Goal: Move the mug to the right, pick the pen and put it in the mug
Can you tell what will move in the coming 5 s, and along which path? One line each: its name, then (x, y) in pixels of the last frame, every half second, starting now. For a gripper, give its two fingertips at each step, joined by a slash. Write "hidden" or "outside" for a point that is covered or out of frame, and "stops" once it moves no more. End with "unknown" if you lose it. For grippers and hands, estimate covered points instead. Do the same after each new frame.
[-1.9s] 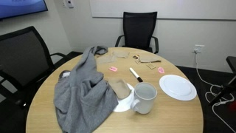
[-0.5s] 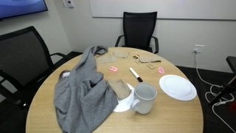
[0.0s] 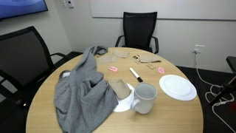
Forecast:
gripper: outside (192, 26)/(197, 36) (179, 45)/(180, 59) (168, 55)/(167, 69) (161, 65)/(159, 79) (158, 71)/(156, 84) (158, 72)/(155, 85) (153, 73)/(149, 87) (147, 76)/(143, 89) (143, 80)/(140, 91) (141, 87)/(140, 90)

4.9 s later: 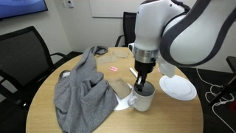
light gray mug: (142, 96) (138, 97) (137, 90) (135, 75) (132, 57) (127, 46) (124, 43) (123, 45) (124, 48) (125, 51) (126, 54)
gripper: (141, 86)/(140, 90) (141, 88)/(140, 90) (142, 86)/(141, 87) (139, 68)/(138, 69) (137, 52)/(136, 53) (132, 41)/(131, 42) (129, 39)/(128, 39) (129, 41)/(128, 41) (130, 45)/(129, 46) (130, 48)/(130, 49) (131, 51)/(130, 52)

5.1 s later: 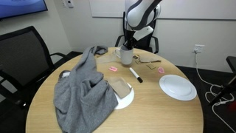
gripper: (131, 52)/(130, 52) (131, 54)/(130, 54) (132, 54)/(130, 55) (133, 50)/(127, 54) (134, 44)/(126, 49) (141, 38)/(133, 43) (154, 37)/(144, 41) (157, 45)/(146, 49) (154, 54)/(142, 58) (150, 58)/(138, 62) (147, 62)/(135, 65)

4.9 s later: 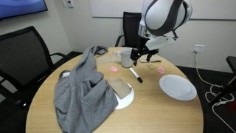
white marker pen with black cap: (136, 75) (136, 75) (136, 75) (136, 75) (136, 75) (137, 75) (139, 67) (140, 56) (140, 51) (135, 50) (127, 51)
gripper: (147, 61)/(136, 65) (146, 64)/(134, 68) (143, 67)/(133, 71) (140, 70)/(131, 73) (136, 72)/(133, 73) (136, 72)/(134, 73) (137, 66)/(135, 67) (136, 52)/(135, 54) (135, 47)/(133, 49) (135, 48)/(133, 50) (124, 48)/(121, 49)

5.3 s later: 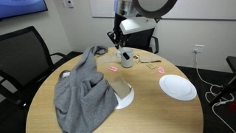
white marker pen with black cap: (123, 52) (119, 49) (119, 43) (120, 39) hidden hidden hidden hidden hidden hidden hidden
gripper: (120, 47)/(117, 48) (119, 44)/(116, 44) (120, 36)/(117, 36) (124, 30)/(121, 29) (128, 29)/(126, 28) (133, 28)/(130, 28) (135, 29)/(132, 28) (135, 31)/(132, 30) (134, 33)/(131, 33) (135, 36)/(130, 35) (138, 36)/(126, 35)

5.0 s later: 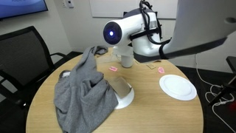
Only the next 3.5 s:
gripper: (138, 36)/(126, 35) (138, 25)/(124, 23) (137, 17)/(122, 16) (141, 13)/(125, 14) (140, 15)/(124, 18) (136, 22)/(121, 28) (141, 34)/(130, 42) unknown

